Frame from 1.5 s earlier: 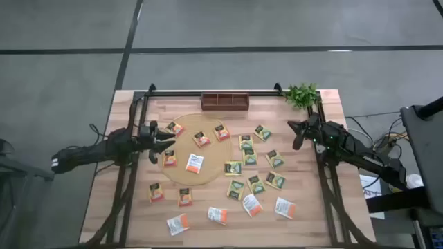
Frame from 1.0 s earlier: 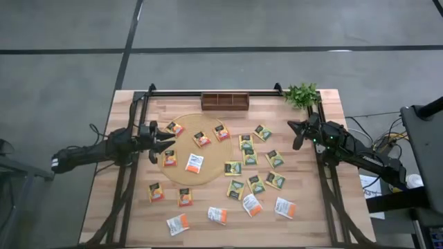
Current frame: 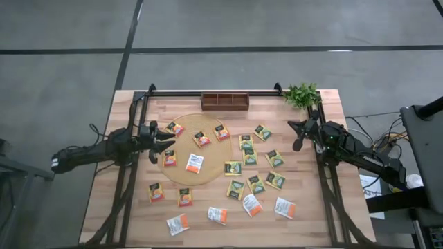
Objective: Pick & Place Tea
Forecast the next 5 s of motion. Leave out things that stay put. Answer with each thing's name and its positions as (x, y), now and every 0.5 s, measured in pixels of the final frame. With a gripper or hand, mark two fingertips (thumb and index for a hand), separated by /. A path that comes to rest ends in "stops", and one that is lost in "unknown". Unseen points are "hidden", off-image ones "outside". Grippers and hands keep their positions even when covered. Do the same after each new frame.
robot's right gripper: (287, 122)/(287, 122) (288, 119)/(288, 119) (297, 106)/(297, 106) (326, 85)/(326, 85) (356, 51)/(356, 51) (378, 16)/(378, 16) outside outside (288, 24)/(288, 24) (270, 88)/(270, 88) (264, 116)/(264, 116)

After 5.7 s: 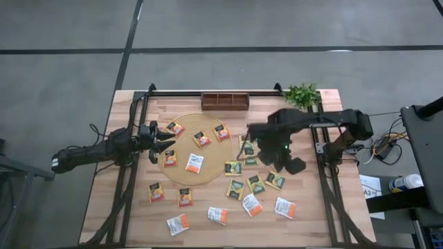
robot's right gripper: (279, 172)/(279, 172) (279, 186)/(279, 186) (275, 197)/(275, 197) (284, 203)/(272, 199) (281, 208)/(269, 204) (282, 206)/(271, 203) (283, 207)/(272, 204) (284, 209)/(274, 205) (284, 209)/(275, 205) (283, 210)/(274, 207) (280, 208)/(273, 205)

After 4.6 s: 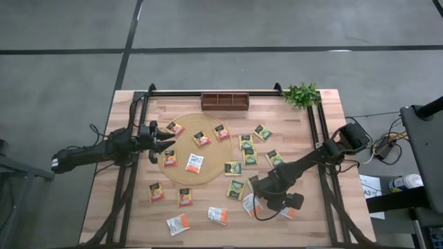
white and orange tea packet: (285, 208) (284, 209) (283, 210) (280, 208) hidden hidden hidden hidden (242, 100) (238, 93) (239, 92)
robot's right gripper: (282, 209)/(273, 206) (279, 208)/(273, 205) (275, 206)/(275, 206) (271, 202)/(271, 202) (268, 189)/(268, 189) (254, 160)/(254, 160) (250, 130)/(250, 130) (249, 116)/(249, 116) (245, 96)/(245, 96) (237, 90)/(237, 90) (239, 90)/(239, 90)

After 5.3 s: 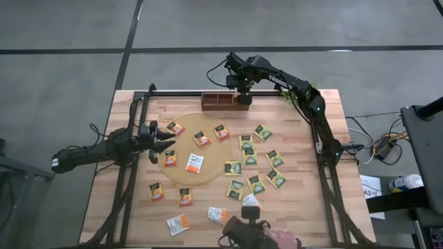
hand on the right: (264, 240)/(265, 227) (264, 239)/(265, 225) (265, 237)/(267, 223) (263, 234)/(261, 220) (263, 233)/(261, 219) (262, 231)/(260, 216) (262, 230)/(261, 212) (262, 229)/(261, 209) (261, 232)/(260, 214) (259, 248)/(258, 233) outside
robot's right gripper: (240, 90)/(240, 90) (240, 91)/(240, 91) (242, 90)/(242, 90) (239, 92)/(239, 92) (238, 93)/(238, 93) (237, 91)/(237, 91) (238, 93)/(238, 88) (237, 89)/(237, 81) (234, 85)/(235, 75) (230, 92)/(231, 83) (220, 108)/(222, 99)

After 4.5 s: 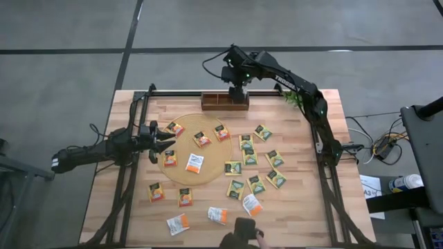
robot's right gripper: (230, 92)/(231, 83) (220, 108)/(222, 99) (221, 128)/(223, 118) (228, 144)/(228, 134) (232, 160)/(230, 149) (239, 181)/(234, 170) (249, 188)/(242, 180) (250, 201)/(243, 194) (246, 208)/(239, 200) (246, 209)/(239, 202) (245, 203)/(237, 197)

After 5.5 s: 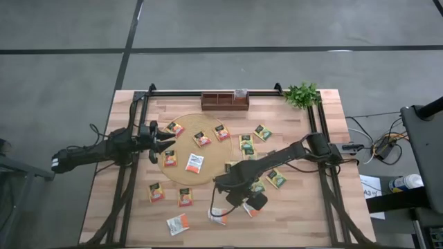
white and orange tea packet: (252, 205) (252, 205) (253, 207) (253, 207) (254, 186) (255, 160) (251, 132) (250, 114) (245, 104) (239, 99) (238, 98)
robot's right gripper: (248, 204)/(240, 198) (250, 205)/(243, 199) (247, 202)/(246, 201) (253, 198)/(253, 198) (254, 181)/(254, 181) (256, 154)/(256, 154) (250, 127)/(250, 127) (253, 107)/(253, 107) (248, 100)/(248, 100) (241, 96)/(241, 96) (241, 90)/(241, 90)

